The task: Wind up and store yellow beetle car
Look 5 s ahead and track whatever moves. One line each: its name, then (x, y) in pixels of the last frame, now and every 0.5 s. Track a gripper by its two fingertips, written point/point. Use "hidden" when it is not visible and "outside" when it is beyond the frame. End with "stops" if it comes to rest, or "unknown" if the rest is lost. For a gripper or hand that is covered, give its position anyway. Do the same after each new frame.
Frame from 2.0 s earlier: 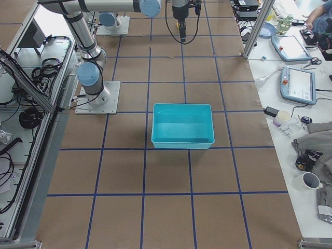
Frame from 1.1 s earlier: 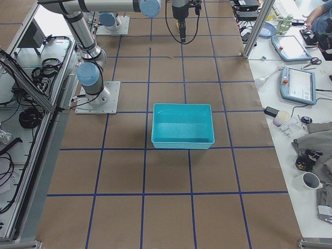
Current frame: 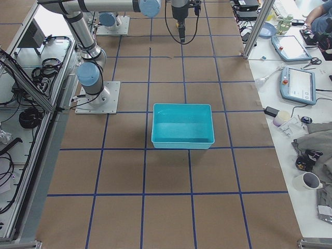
robot's left gripper: outside outside outside outside outside (185, 8)/(176, 11) (188, 16)/(178, 18) (187, 22)/(177, 23) (185, 25)/(176, 25) stops

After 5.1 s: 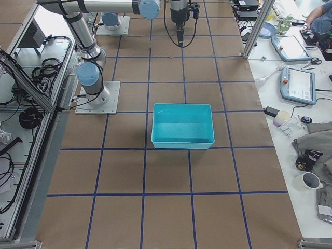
yellow beetle toy car: hidden hidden hidden hidden hidden hidden hidden hidden (186, 48) (188, 61) (191, 75)
robot's left gripper: (184, 26)/(177, 27) (183, 26)/(178, 27) (183, 26)/(178, 26) (183, 24)/(178, 24) (182, 21)/(178, 22) (182, 20)/(177, 20) (182, 19)/(177, 19) (185, 16)/(175, 17) (185, 16)/(175, 17) (186, 16)/(176, 17) (191, 13)/(181, 17)

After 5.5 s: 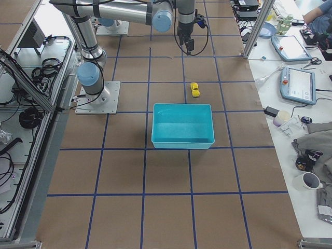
yellow beetle toy car: (195, 90) (195, 90) (195, 90) (195, 90) (195, 90) (195, 90) (198, 87) (201, 83) (198, 90) (192, 103) (186, 115)
robot's left gripper: (190, 2)/(184, 7) outside outside stops
robot's right gripper: (182, 47)/(190, 56) (186, 63)/(198, 70) (190, 77)/(203, 81) (189, 82)/(202, 85) (188, 85)/(201, 87) (187, 85)/(200, 87) (188, 88)/(197, 89) (194, 85)/(201, 86) (203, 72)/(210, 73) (194, 86)/(202, 87) (181, 109)/(189, 111)

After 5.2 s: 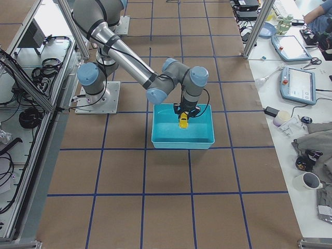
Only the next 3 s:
yellow beetle toy car: (183, 120) (179, 124) stops
robot's right gripper: (179, 117)/(187, 118) (176, 122)/(185, 123) (176, 116)/(192, 119) (178, 93)/(191, 103) (186, 62)/(190, 74) (182, 42)/(182, 53) (179, 39)/(178, 50)

